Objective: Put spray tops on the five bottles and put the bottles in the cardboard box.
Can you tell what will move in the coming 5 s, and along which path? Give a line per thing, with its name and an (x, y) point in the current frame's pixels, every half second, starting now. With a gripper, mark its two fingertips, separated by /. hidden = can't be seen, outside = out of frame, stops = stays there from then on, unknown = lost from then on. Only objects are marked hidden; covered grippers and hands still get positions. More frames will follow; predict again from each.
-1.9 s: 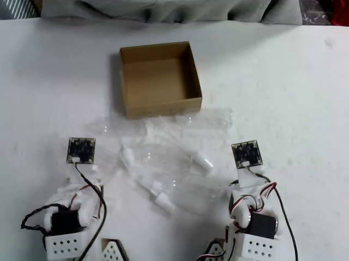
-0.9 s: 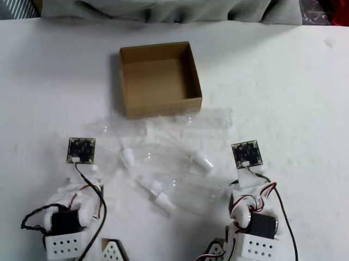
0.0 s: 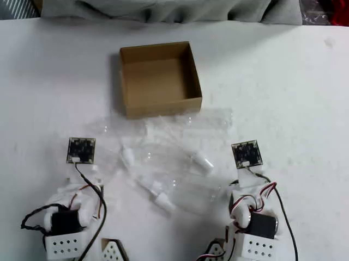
clear plastic bottle: (105, 159) (105, 159) (105, 159) (104, 159) (103, 159) (100, 159) (95, 162) (96, 162) (97, 158) (87, 156) (76, 146)
left gripper: (89, 179)/(93, 179) (89, 179)/(93, 179) (89, 179)/(93, 179) (78, 155)/(83, 154) (68, 142)/(84, 137) (67, 150)/(92, 138) (71, 158)/(101, 141) (79, 162)/(111, 145) (82, 160)/(110, 148) (76, 156)/(100, 144) (65, 146)/(89, 133)
right gripper: (238, 182)/(242, 181) (236, 186)/(240, 184) (245, 190)/(249, 189) (245, 190)/(249, 189) (245, 190)/(249, 189) (245, 190)/(249, 189) (245, 190)/(249, 189) (245, 190)/(249, 189) (246, 188)/(250, 187) (248, 183)/(253, 182) (230, 151)/(244, 144)

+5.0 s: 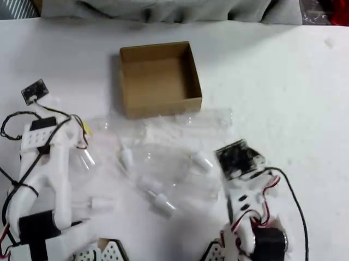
clear plastic bottle: (76, 146) (70, 141) stops
white spray top: (161, 200) (161, 200) (161, 200) (161, 200) (167, 192) (230, 177) (280, 167) (287, 165) (285, 164) (285, 163) (282, 157)
left gripper: (65, 146)/(89, 133) (59, 141)/(83, 128) stops
right gripper: (230, 151)/(244, 144) (181, 181)/(193, 166) (163, 207)/(177, 186) (161, 210)/(171, 194) (167, 202)/(176, 188) (230, 186)/(238, 172) (280, 175)/(287, 162) (288, 174)/(295, 161) (293, 174)/(305, 163) (292, 168)/(305, 169) (290, 156)/(301, 164)

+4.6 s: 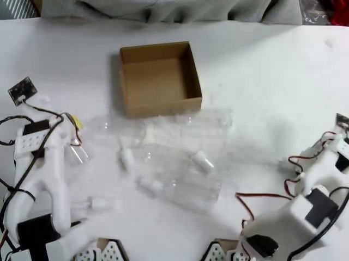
cardboard box: (160, 80) (160, 80) (160, 80) (160, 80) (160, 80) (160, 80) (160, 80) (160, 80) (161, 80) (165, 85) (173, 93)
clear plastic bottle: (203, 119) (203, 119) (203, 119) (203, 119) (203, 119) (203, 119) (203, 119) (203, 119) (203, 122) (204, 132) (205, 143)
white spray top: (285, 163) (281, 155) (280, 146) (277, 140) (273, 139) (270, 137) (274, 138) stops
right gripper: (292, 167)/(304, 170) (290, 153)/(300, 162) (285, 142)/(296, 152) (280, 132)/(290, 143) (275, 129)/(285, 141) (270, 128)/(280, 139) (272, 123)/(288, 132) (223, 100)/(242, 102) (192, 88)/(211, 84) (193, 97)/(208, 93) (202, 106)/(213, 102)

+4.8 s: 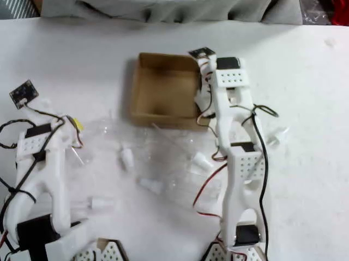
cardboard box: (172, 91) (176, 95) (180, 98) stops
clear plastic bottle: (71, 142) (71, 142) (71, 142) (71, 142) (71, 142) (71, 142) (71, 138) (69, 116) (86, 92) (102, 88) (116, 89)
clear plastic bottle: (205, 141) (206, 145) (207, 148) stops
clear plastic bottle: (162, 157) (160, 159) (158, 162) stops
white spray top: (274, 138) (274, 138) (274, 138) (274, 138) (274, 138) (274, 137) (273, 131) (280, 109) (273, 121) (264, 133) (257, 147)
white spray top: (127, 153) (125, 154) (124, 155) (123, 155) (123, 155) (123, 155) (123, 155) (123, 155) (104, 163) (100, 165) (100, 165)
left gripper: (60, 142)/(83, 129) (60, 142)/(83, 129) (60, 142)/(83, 129) (60, 142)/(83, 129) (60, 142)/(83, 129) (60, 142)/(83, 129) (60, 139)/(83, 125) (58, 121)/(81, 108) (77, 95)/(85, 93) (76, 80)/(83, 78) (89, 88)/(105, 86)
right gripper: (200, 105)/(209, 102) (206, 106)/(219, 102) (212, 107)/(228, 103) (259, 116)/(278, 116) (273, 131)/(290, 136) (271, 132)/(284, 138) (269, 125)/(283, 131) (275, 102)/(290, 107) (266, 118)/(282, 120) (257, 131)/(272, 132) (251, 144)/(265, 145)

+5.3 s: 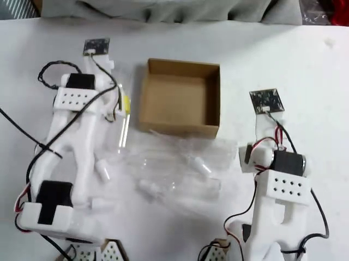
clear plastic bottle: (118, 126) (118, 126) (118, 125) (118, 122) (118, 120) (118, 117) (142, 105) (160, 116) (167, 122) stops
white spray top: (255, 153) (252, 158) (252, 158) (253, 145) (253, 132) (253, 120) (244, 87) (230, 45) (211, 30) (184, 41) (172, 43)
left gripper: (104, 107)/(129, 107) (106, 117)/(131, 117) (106, 119)/(137, 119) (107, 115)/(137, 115) (107, 111)/(136, 112) (107, 108)/(136, 108) (128, 101)/(156, 105) (147, 110)/(174, 119) (154, 117)/(181, 127) stops
right gripper: (249, 151)/(262, 152) (246, 157)/(260, 157) (246, 157)/(260, 157) (246, 143)/(260, 143) (245, 129)/(260, 129) (245, 115)/(260, 115) (232, 82)/(253, 83) (212, 39)/(243, 41) (192, 24)/(226, 23) (167, 37)/(197, 28) (156, 38)/(183, 28)

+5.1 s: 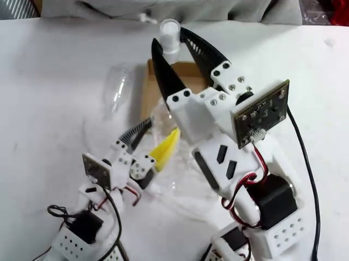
clear plastic bottle: (165, 122) (165, 122) (165, 122) (168, 117) (185, 99) (197, 97) (176, 99) (182, 99) (189, 98) (178, 98) (167, 98)
white spray top: (170, 42) (171, 48) (174, 44) (173, 45) (172, 44) (198, 68) (236, 103) (259, 131) (264, 146) (262, 150) (258, 151)
left gripper: (152, 119)/(179, 128) (152, 119)/(179, 128) (152, 119)/(178, 127) (153, 119)/(176, 126) (156, 120)/(166, 125) (150, 127)/(154, 129) (128, 123)/(133, 125) (128, 112)/(133, 113) (153, 99)/(169, 101) (164, 88)/(195, 90) (157, 77)/(197, 81)
right gripper: (154, 38)/(181, 28) (155, 45)/(179, 33) (158, 39)/(184, 28) (157, 40)/(182, 29) (156, 39)/(180, 28) (183, 61)/(204, 52) (225, 100)/(242, 97) (251, 130)/(266, 129) (258, 145)/(271, 145) (256, 150)/(268, 149) (252, 151)/(265, 150)

